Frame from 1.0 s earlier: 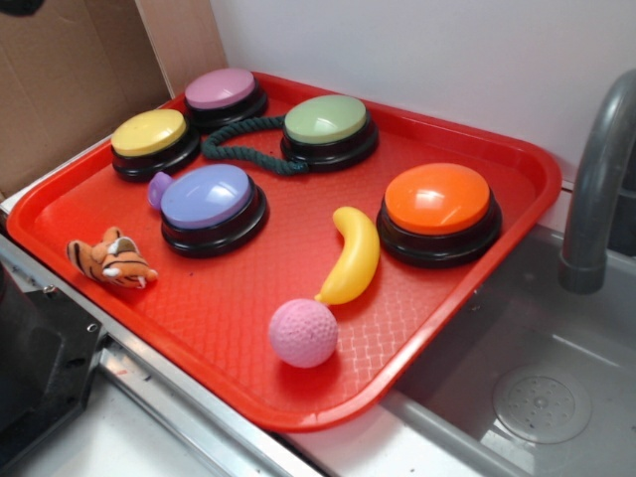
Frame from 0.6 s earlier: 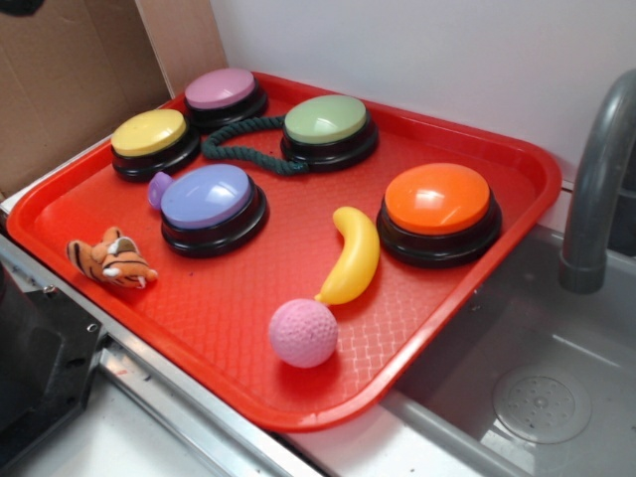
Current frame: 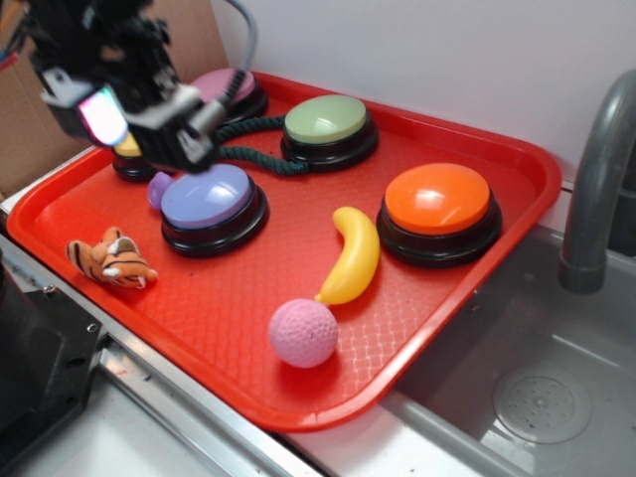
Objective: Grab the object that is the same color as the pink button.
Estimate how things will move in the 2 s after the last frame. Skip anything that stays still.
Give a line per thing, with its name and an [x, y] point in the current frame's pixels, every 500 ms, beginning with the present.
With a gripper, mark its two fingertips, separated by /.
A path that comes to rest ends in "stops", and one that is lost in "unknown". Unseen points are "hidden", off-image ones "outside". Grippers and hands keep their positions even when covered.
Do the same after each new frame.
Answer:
pink dimpled ball: [303, 333] [303, 333] [305, 333] [274, 290] [148, 147]
robot's right gripper: [132, 151]/[200, 167] [254, 289]/[332, 306] [288, 341]/[360, 364] [271, 308]/[325, 332] [150, 156]/[198, 173]

